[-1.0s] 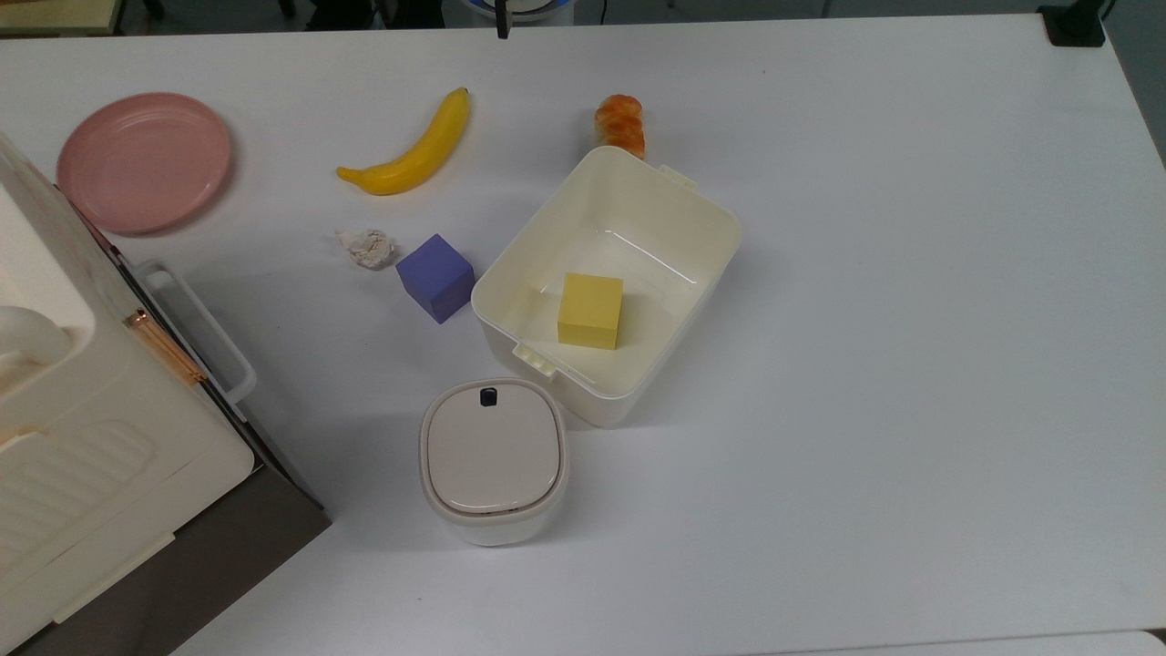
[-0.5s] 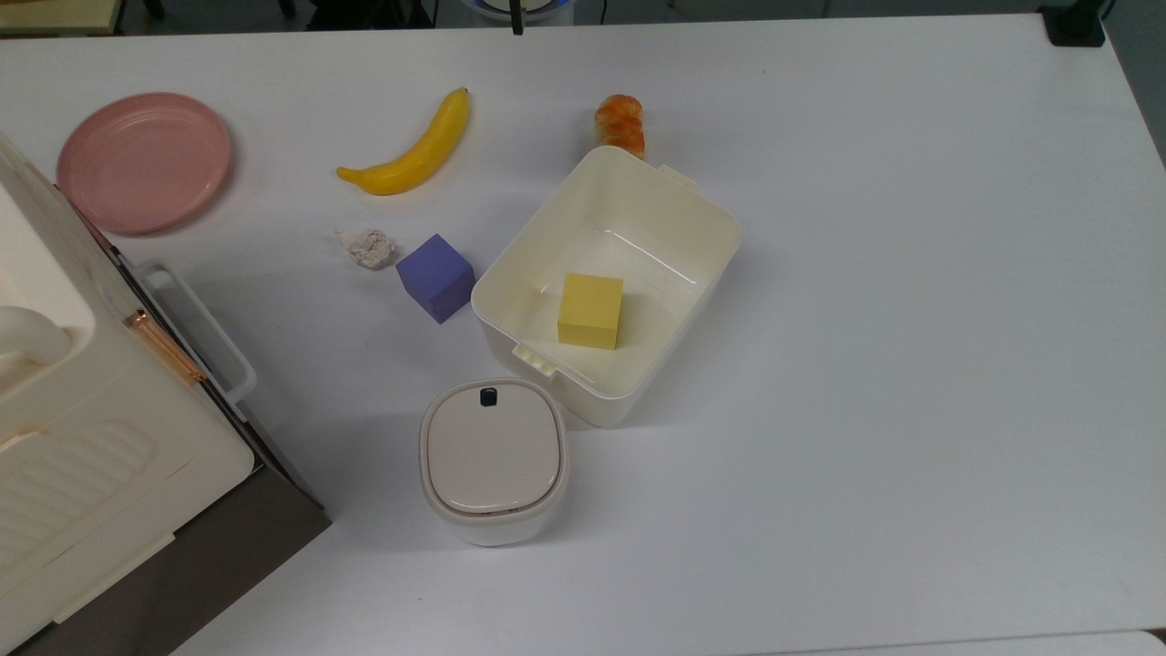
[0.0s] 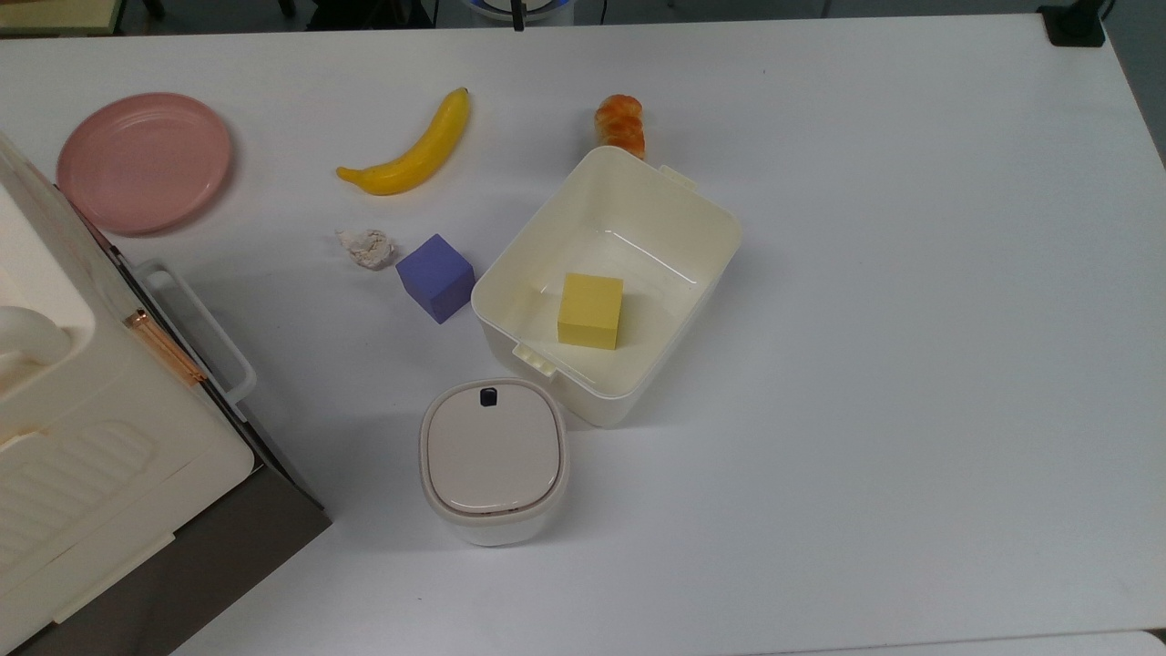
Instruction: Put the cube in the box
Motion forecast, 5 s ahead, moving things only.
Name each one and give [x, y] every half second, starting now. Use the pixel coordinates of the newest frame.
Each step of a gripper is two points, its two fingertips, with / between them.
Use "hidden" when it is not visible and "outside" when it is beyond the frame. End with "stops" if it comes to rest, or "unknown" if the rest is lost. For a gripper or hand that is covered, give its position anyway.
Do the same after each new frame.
purple cube: [435, 277] [435, 277] [435, 277] [435, 277] [435, 277] [435, 277] [435, 277] [435, 278] [432, 286] [416, 275] [452, 225]
gripper: [410, 17]/[515, 24] [423, 89]/[519, 59] [411, 165]/[483, 115] [400, 242]/[462, 191] [404, 276]/[461, 223] [417, 300]/[477, 251] [415, 302]/[473, 252] [415, 320]/[468, 272] [424, 316]/[458, 285] [395, 298]/[436, 273] [419, 235]/[475, 220]

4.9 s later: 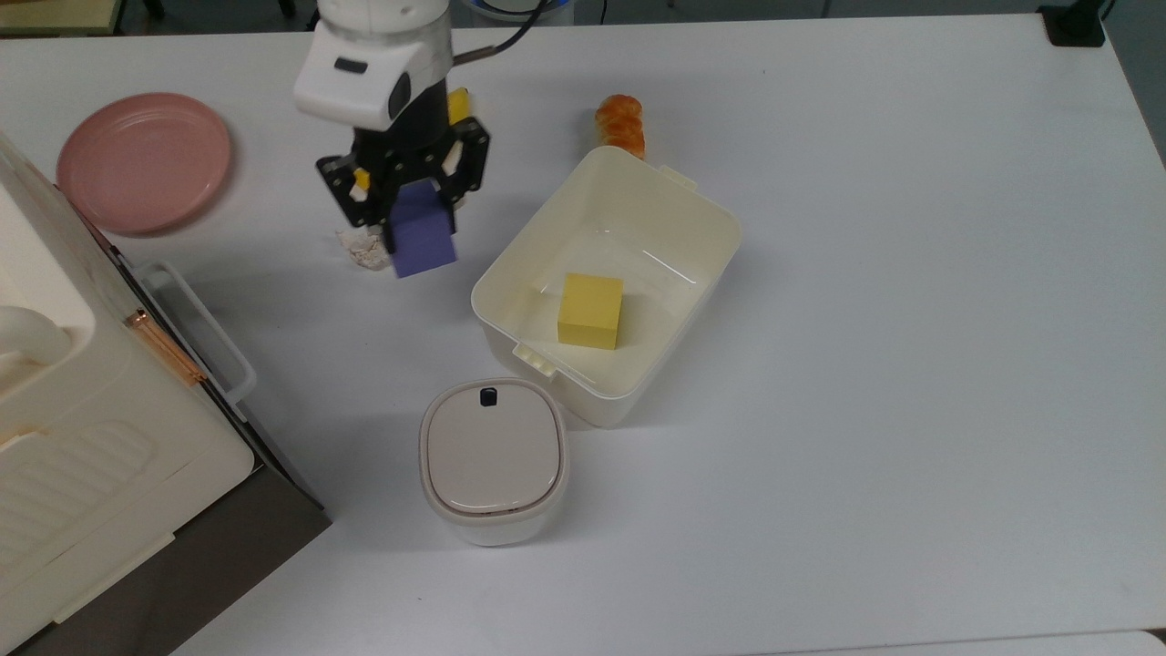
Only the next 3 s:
purple cube: [421, 230] [556, 209] [603, 228] [627, 243] stops
gripper: [391, 246]/[445, 229] [527, 221]/[585, 217] [536, 213]/[632, 210] [527, 185]/[623, 185] [429, 64]/[532, 74] [386, 21]/[492, 36] [382, 18]/[487, 32]

